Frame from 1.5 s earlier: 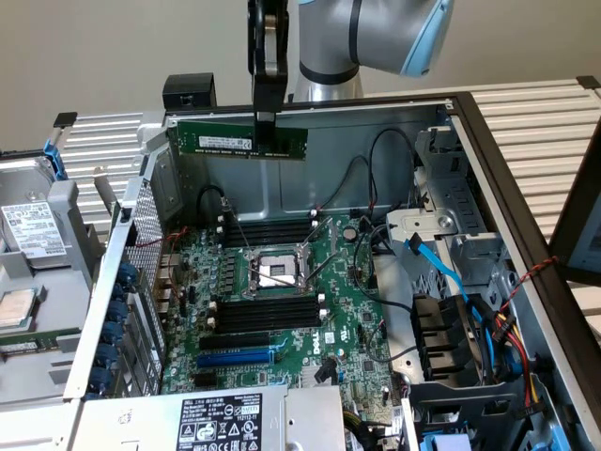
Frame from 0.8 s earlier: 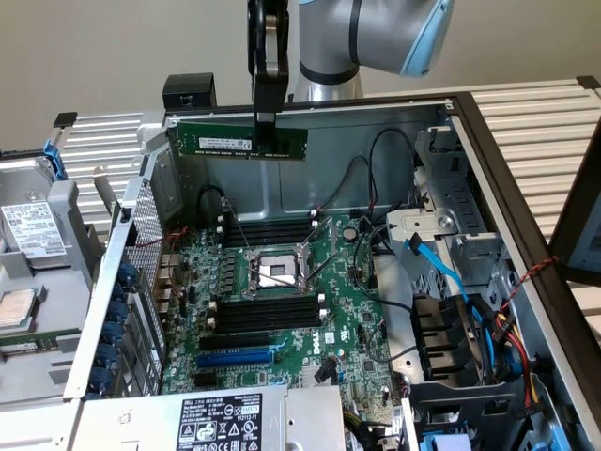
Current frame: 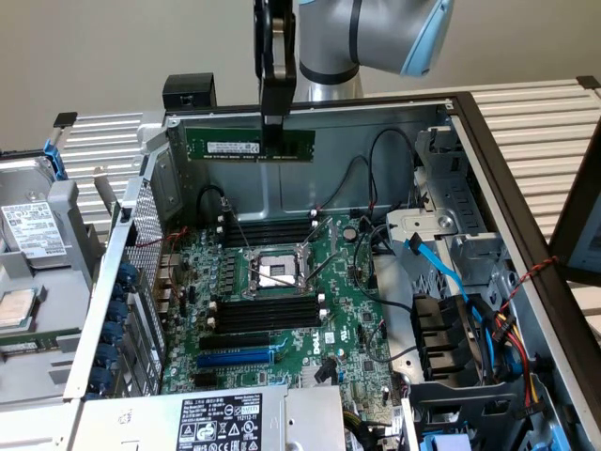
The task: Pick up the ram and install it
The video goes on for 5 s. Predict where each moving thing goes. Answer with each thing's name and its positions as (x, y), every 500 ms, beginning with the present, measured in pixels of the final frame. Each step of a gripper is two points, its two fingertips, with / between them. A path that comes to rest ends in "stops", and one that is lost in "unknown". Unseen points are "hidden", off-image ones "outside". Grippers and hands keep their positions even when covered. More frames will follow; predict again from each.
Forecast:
green RAM stick: (251, 145) (255, 152) (260, 160) (262, 169) (264, 177) (265, 183) (267, 192) (268, 201) (266, 209) (264, 218) (263, 226)
robot gripper: (272, 148)/(273, 145) (277, 155)/(277, 152) (281, 162)/(281, 159) (282, 170)/(282, 167) (283, 178)/(283, 175) (284, 185)/(284, 182) (285, 194)/(285, 191) (285, 203)/(285, 200) (284, 211)/(284, 208) (282, 219)/(282, 216) (281, 227)/(281, 224)

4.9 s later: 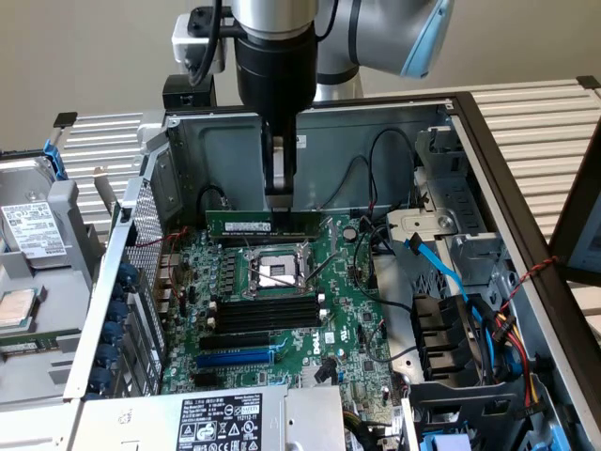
green RAM stick: (263, 225) (262, 231) (262, 237) (262, 244) (261, 250) (263, 258) (264, 265) (266, 273) (268, 281) (269, 287) (269, 293)
robot gripper: (281, 225)/(281, 223) (280, 232)/(280, 229) (280, 238)/(279, 235) (279, 244)/(279, 241) (279, 250)/(278, 247) (280, 258)/(279, 255) (281, 265)/(281, 262) (283, 273)/(282, 270) (284, 281)/(283, 278) (285, 287)/(284, 284) (285, 293)/(285, 290)

